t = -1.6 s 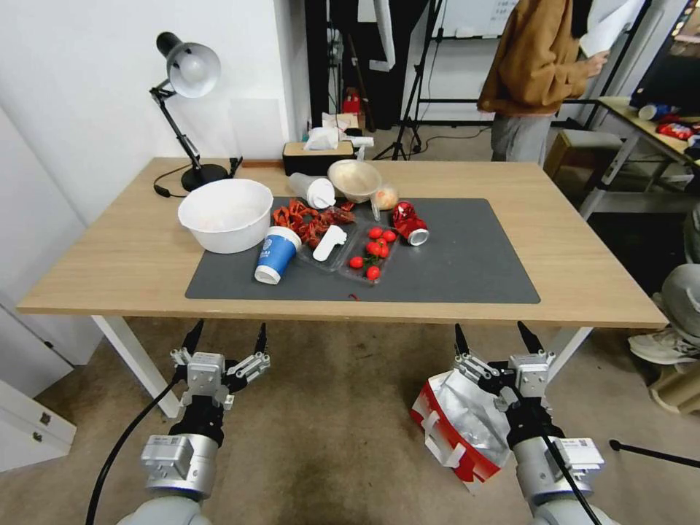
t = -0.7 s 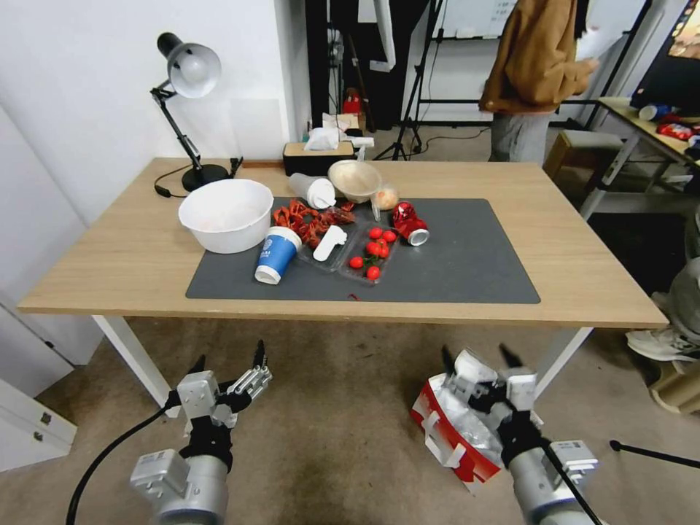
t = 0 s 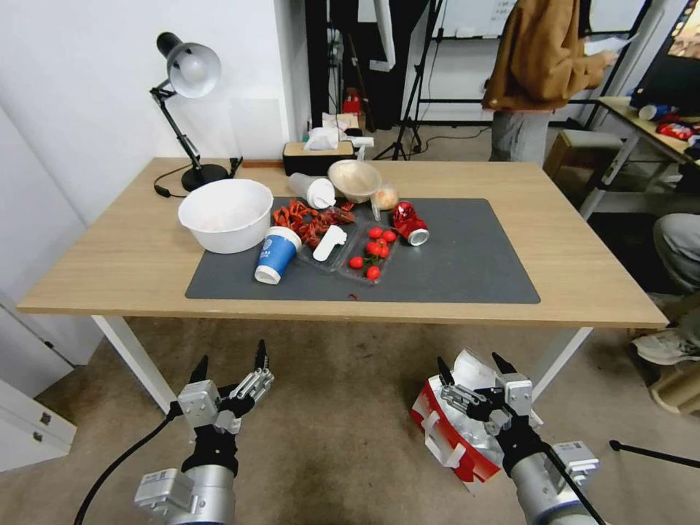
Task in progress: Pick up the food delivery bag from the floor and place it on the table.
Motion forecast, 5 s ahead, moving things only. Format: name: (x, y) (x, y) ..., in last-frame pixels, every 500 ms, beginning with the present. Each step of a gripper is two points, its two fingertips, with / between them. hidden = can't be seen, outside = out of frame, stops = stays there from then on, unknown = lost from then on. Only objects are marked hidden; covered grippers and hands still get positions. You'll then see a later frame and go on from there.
red and white delivery bag: (470, 421) (473, 419) (475, 417) (477, 415) (479, 413) (481, 410) (484, 407) (487, 403) (490, 400) (492, 398) (494, 395)

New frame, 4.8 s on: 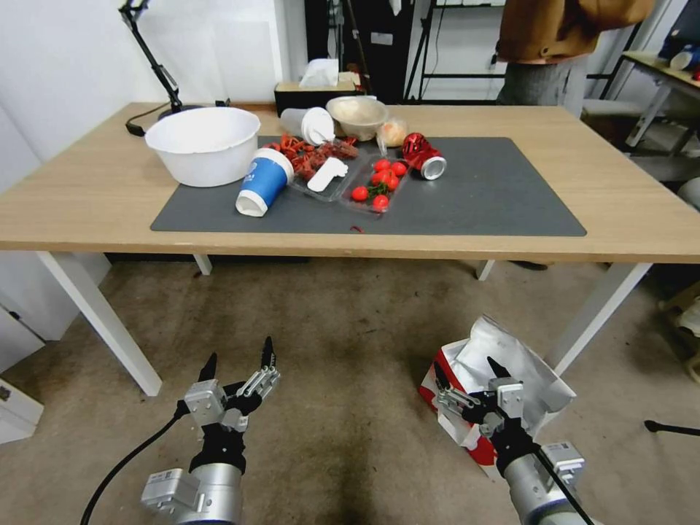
red and white delivery bag: (493, 396) (496, 393) (499, 390) (502, 386) (505, 382) (508, 379) (510, 376) (513, 372) (516, 369) stops
robot's right gripper: (488, 359)/(437, 364) (489, 360)/(438, 364) (490, 359)/(439, 363) (491, 360)/(439, 364) (491, 360)/(439, 364) (491, 360)/(439, 364) (490, 361)/(439, 365) (491, 361)/(440, 365) (491, 361)/(440, 366) (491, 361)/(439, 366) (506, 328)/(455, 340)

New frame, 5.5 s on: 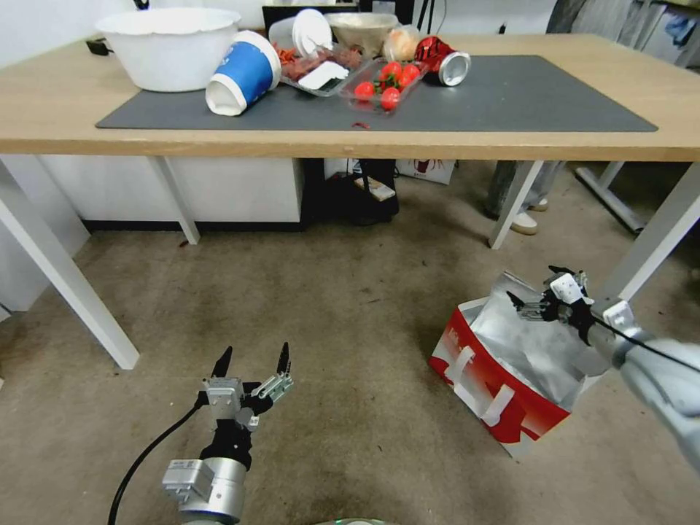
red and white delivery bag: (518, 365) (518, 365) (518, 365) (518, 365) (518, 366) (515, 366) (512, 365) (464, 363) (437, 381) (428, 393) (417, 395)
robot's left gripper: (234, 348)/(287, 344) (234, 349)/(287, 345) (234, 349)/(287, 345) (234, 349)/(286, 345) (234, 350)/(286, 345) (232, 349)/(284, 344) (229, 347)/(282, 341) (223, 345)/(276, 337) (216, 341)/(271, 334) stops
robot's right gripper: (550, 269)/(508, 293) (552, 291)/(519, 315) (549, 292)/(517, 316) (558, 305)/(525, 328) (555, 317)/(531, 333) (539, 327)/(534, 330) (528, 322)/(527, 322) (470, 309)/(470, 309) (436, 312)/(436, 312) (426, 315)/(426, 315) (417, 316)/(416, 316)

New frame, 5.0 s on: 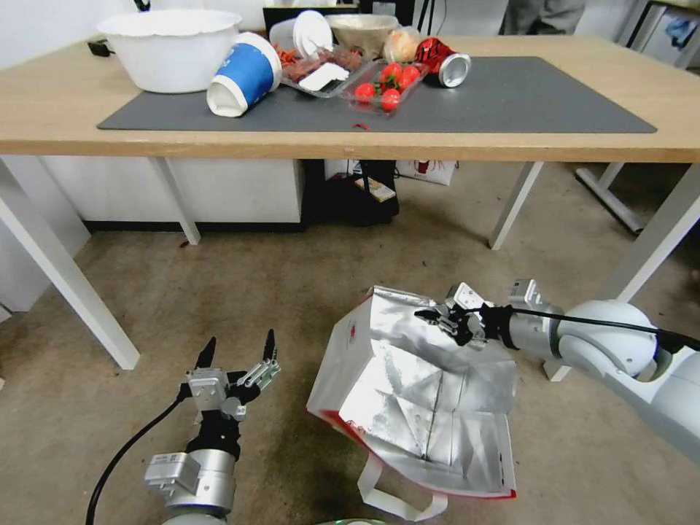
red and white delivery bag: (417, 395) (416, 406) (416, 412) (415, 416) (415, 420) (416, 424) stops
robot's right gripper: (417, 316)/(416, 316) (411, 326)/(411, 326) (412, 327)/(412, 328) (410, 329)/(410, 329) (410, 331)/(410, 332) (411, 335)/(411, 336) stops

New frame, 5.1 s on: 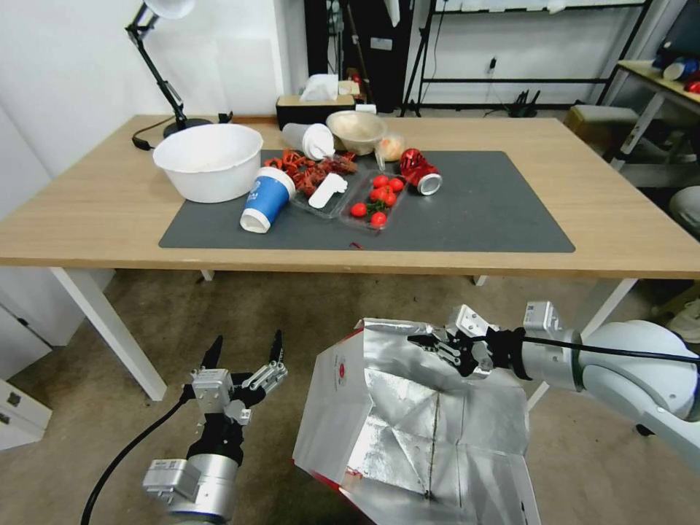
red and white delivery bag: (417, 429) (419, 429) (421, 427) (422, 429) (422, 428) (421, 430) (423, 431) (423, 430) (425, 429) (426, 402) (432, 306)
robot's right gripper: (411, 341)/(411, 341) (412, 341)/(412, 341) (412, 340)/(412, 341) (415, 340)/(415, 340) (415, 340)/(415, 340) (415, 341)/(415, 342) (415, 342)/(415, 342) (416, 342)/(416, 343) (417, 342)/(417, 343) (422, 320)/(422, 320) (456, 208)/(456, 208)

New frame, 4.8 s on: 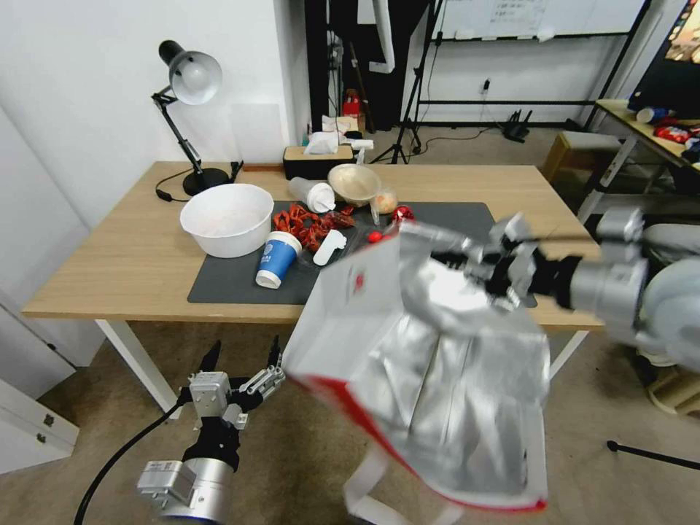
red and white delivery bag: (424, 361) (443, 224) (483, 204) (515, 192) (538, 191) (550, 190) (552, 190) (546, 193) (538, 198) stops
robot's left gripper: (223, 342)/(279, 337) (222, 342)/(278, 337) (223, 343)/(279, 338) (224, 343)/(279, 338) (223, 342)/(279, 337) (224, 342)/(280, 337) (226, 343)/(282, 339) (226, 344)/(282, 339) (226, 344)/(282, 340) (223, 342)/(279, 337) (210, 335)/(268, 328)
robot's right gripper: (435, 256)/(435, 256) (493, 155)/(493, 155) (546, 138)/(546, 138) (593, 158)/(592, 158) (611, 169)/(611, 168) (622, 175)/(622, 175) (624, 176)/(624, 176) (622, 178)/(612, 175) (632, 181)/(589, 167) (644, 139)/(583, 127) (587, 160)/(528, 158)

